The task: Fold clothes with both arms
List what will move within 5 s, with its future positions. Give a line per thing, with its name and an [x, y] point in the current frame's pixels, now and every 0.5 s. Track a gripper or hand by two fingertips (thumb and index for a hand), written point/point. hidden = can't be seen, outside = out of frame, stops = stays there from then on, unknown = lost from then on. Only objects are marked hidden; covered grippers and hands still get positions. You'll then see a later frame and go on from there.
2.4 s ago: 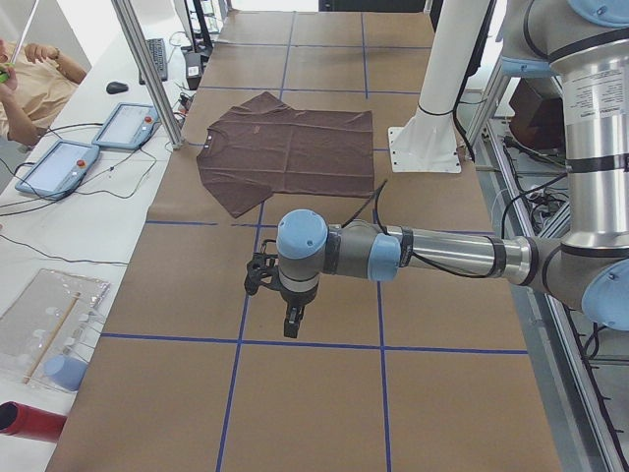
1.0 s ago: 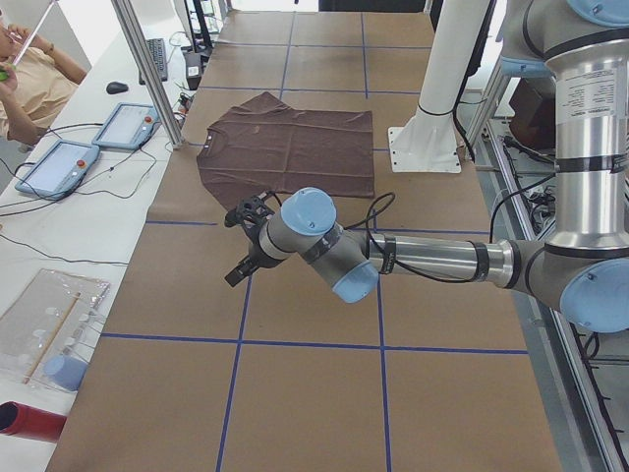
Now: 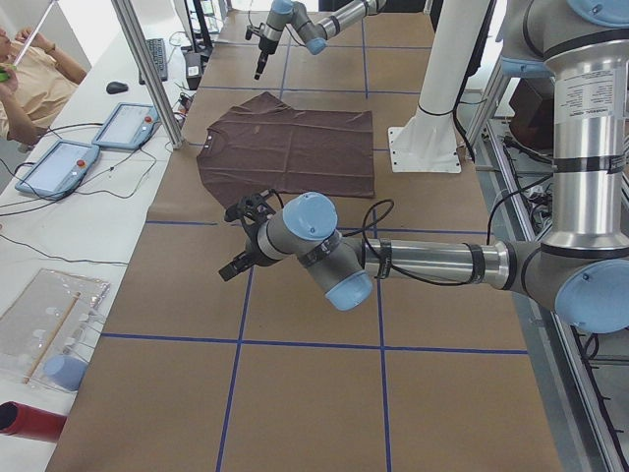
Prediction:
reacher stick with green handle: [27, 42] [25, 43] [23, 43] [22, 44] [27, 47] [23, 40] [36, 44] [47, 47] [47, 48] [45, 46] [42, 42]
hand on the left: [4, 73]/[11, 69] [4, 74]/[12, 71] [5, 76]/[12, 73] [5, 77]/[13, 75] [6, 78]/[14, 76] [2, 78]/[8, 76] [8, 78]/[16, 77] [15, 78]/[26, 79] [23, 78]/[36, 85] [28, 70]/[41, 77] [31, 57]/[42, 56]
hand on the right: [25, 34]/[17, 38] [26, 33]/[23, 29] [27, 31]/[30, 19] [29, 29]/[36, 11] [33, 30]/[41, 14] [41, 35]/[45, 22] [37, 36]/[40, 24] [34, 38]/[37, 26] [38, 42]/[39, 31] [42, 43]/[41, 33] [44, 41]/[43, 32]
robot's right gripper: [256, 80]/[258, 73] [258, 92]/[259, 86] [261, 96]/[262, 90] [261, 97]/[262, 91] [261, 96]/[262, 90] [261, 96]/[263, 90] [262, 97]/[263, 91] [261, 94]/[261, 94] [260, 89]/[260, 89] [253, 101]/[253, 101] [250, 112]/[250, 112]

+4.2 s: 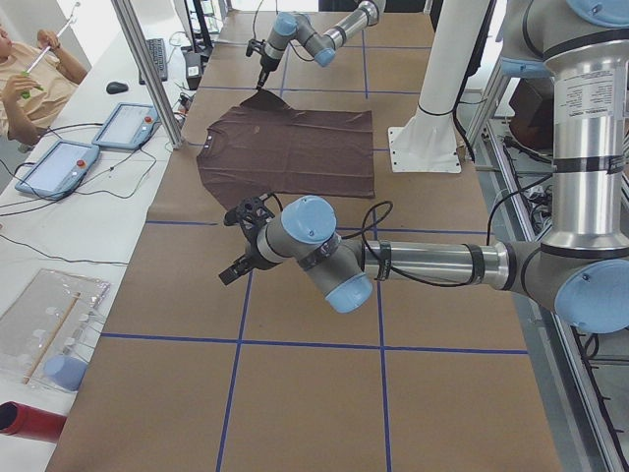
reacher stick with green handle: [47, 48] [44, 44] [40, 40] [41, 38] [43, 36] [43, 35] [42, 37] [43, 42] [45, 48] stops
hand on the left: [27, 78]/[40, 88] [30, 64]/[41, 67] [33, 51]/[42, 47] [30, 47]/[40, 43] [27, 46]/[36, 44] [27, 48]/[37, 46] [28, 49]/[39, 49] [26, 48]/[36, 50] [23, 47]/[32, 51] [22, 55]/[30, 60] [21, 65]/[29, 71]
robot's left gripper: [226, 276]/[255, 256] [227, 278]/[256, 257] [227, 278]/[256, 258] [223, 261]/[249, 239] [222, 227]/[235, 204] [222, 212]/[226, 199] [227, 215]/[230, 203] [233, 216]/[236, 205] stops
robot's right gripper: [258, 90]/[258, 90] [251, 108]/[251, 108] [248, 114]/[249, 113] [240, 94]/[244, 83] [252, 44]/[252, 35] [264, 29]/[262, 20] stops

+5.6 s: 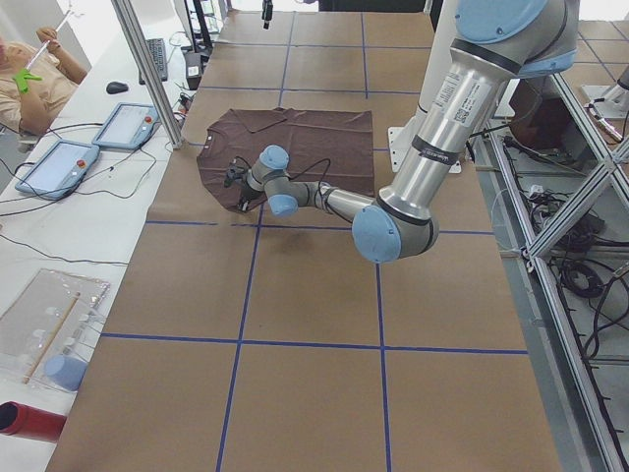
reacher stick with green handle: [43, 48] [40, 45] [37, 42] [31, 39] [26, 36] [20, 35] stops
hand on the left: [20, 77]/[27, 85] [21, 74]/[33, 80] [21, 71]/[35, 75] [20, 67]/[33, 70] [16, 66]/[27, 67] [9, 65]/[19, 65] [11, 65]/[24, 67] [8, 63]/[21, 67] [4, 61]/[13, 64] stops
hand on the right: [42, 39]/[38, 31] [41, 37]/[35, 29] [38, 34]/[31, 25] [33, 29]/[27, 20] [28, 28]/[21, 19] [22, 28]/[14, 19] stops
robot's left gripper: [238, 208]/[238, 207] [240, 183]/[240, 183] [246, 169]/[246, 169] [246, 168]/[247, 162] [257, 164]/[261, 147] [293, 166]/[295, 147] [340, 180]/[340, 160] [363, 197]/[361, 183] [369, 199]/[368, 186] [370, 197]/[369, 188] [370, 186]/[370, 186]
robot's right gripper: [266, 29]/[264, 20] [266, 29]/[264, 20] [266, 29]/[264, 20] [265, 29]/[264, 21] [274, 48]/[277, 40] [315, 78]/[320, 71] [346, 92]/[349, 84] [349, 94]/[353, 86] stops

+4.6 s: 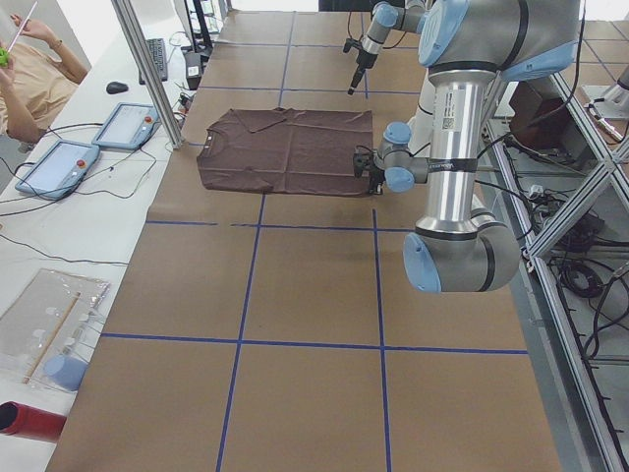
hand on the left: [3, 59]/[11, 61] [4, 59]/[13, 61] [6, 59]/[15, 61] [8, 59]/[18, 61] [6, 59]/[16, 62] [2, 61]/[9, 64] [5, 60]/[13, 62] [7, 60]/[18, 60] [10, 59]/[23, 59] [15, 61]/[26, 64] [13, 65]/[23, 69]
robot's left gripper: [369, 195]/[369, 189] [370, 184]/[370, 183] [370, 180]/[370, 180] [370, 179]/[370, 178] [370, 179]/[370, 179] [371, 175]/[371, 174] [387, 134]/[387, 134] [381, 119]/[381, 119] [329, 129]/[329, 129] [281, 149]/[281, 148] [253, 172]/[253, 171]
robot's right gripper: [349, 94]/[353, 86] [352, 98]/[356, 90] [360, 111]/[363, 105] [365, 116]/[367, 109] [365, 115]/[367, 112] [365, 110]/[365, 110] [375, 82]/[375, 81] [368, 70]/[368, 70] [324, 71]/[325, 71] [289, 73]/[289, 73] [263, 96]/[263, 96]

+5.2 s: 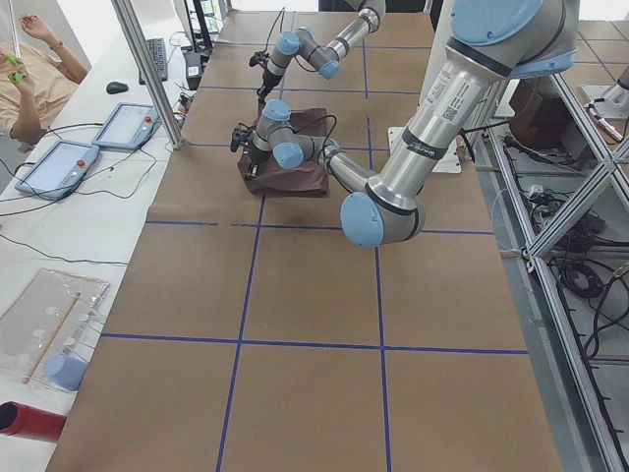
brown T-shirt: [285, 153] [285, 154] [285, 154] [285, 154] [285, 154] [285, 154] [285, 154] [284, 155] [271, 165] [260, 172] [249, 178]
reacher stick with green handle: [14, 33] [7, 42] [3, 49] [1, 55] hidden hidden hidden [1, 57] stops
hand on the left: [13, 67]/[22, 71] [11, 64]/[21, 70] [8, 63]/[18, 70] [3, 65]/[9, 71] stops
robot's left gripper: [248, 178]/[248, 178] [246, 185]/[247, 185] [266, 184]/[270, 172] [305, 188]/[306, 170] [313, 189]/[313, 179] [315, 195]/[315, 185] [321, 192]/[321, 188] [319, 190]/[319, 190] [270, 207]/[270, 206] [207, 213]/[207, 213] [196, 211]/[200, 205]
robot's right gripper: [260, 101]/[261, 101] [260, 105]/[262, 102] [262, 99]/[269, 90] stops

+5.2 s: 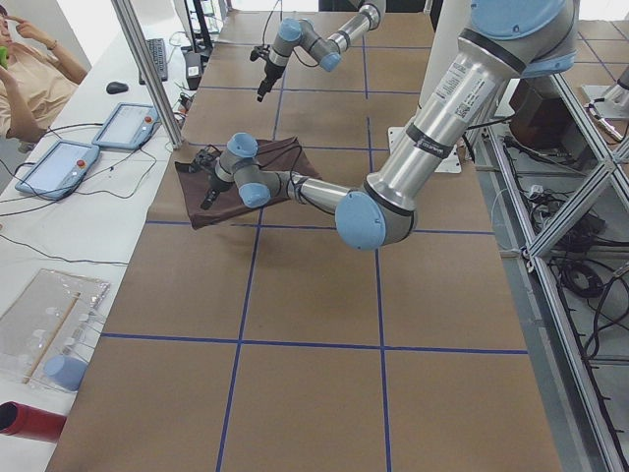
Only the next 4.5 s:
brown T-shirt: [244, 181] [244, 181] [244, 181] [244, 181] [244, 181] [244, 181] [251, 176] [269, 162] [286, 150] [290, 149]
reacher stick with green handle: [2, 54] [1, 55] hidden hidden hidden hidden hidden hidden [11, 56] [22, 51]
hand on the left: [0, 64]/[5, 69] [0, 65]/[4, 70] [0, 69]/[3, 73] [0, 71]/[3, 75] outside outside outside outside [15, 60]/[27, 59] [30, 69]/[51, 75]
hand on the right: [17, 29]/[7, 17] [23, 36]/[18, 29] [29, 46]/[22, 43] [31, 51]/[25, 50] [32, 51]/[25, 50] [32, 52]/[25, 51] [33, 52]/[26, 51] [34, 52]/[27, 51] [35, 50]/[28, 48] [41, 27]/[30, 17]
robot's left gripper: [204, 207]/[211, 195] [211, 208]/[222, 189] [212, 209]/[223, 191] [212, 210]/[223, 192] [213, 211]/[224, 192] [214, 213]/[224, 195] [217, 211]/[228, 193] [221, 207]/[232, 189] stops
robot's right gripper: [259, 101]/[267, 92] [254, 121]/[261, 114] [257, 136]/[263, 130] [262, 141]/[267, 135] [265, 143]/[269, 138] [267, 142]/[268, 140] [270, 137]/[270, 137] [295, 124]/[295, 124] [317, 118]/[317, 118] [322, 116]/[323, 113]

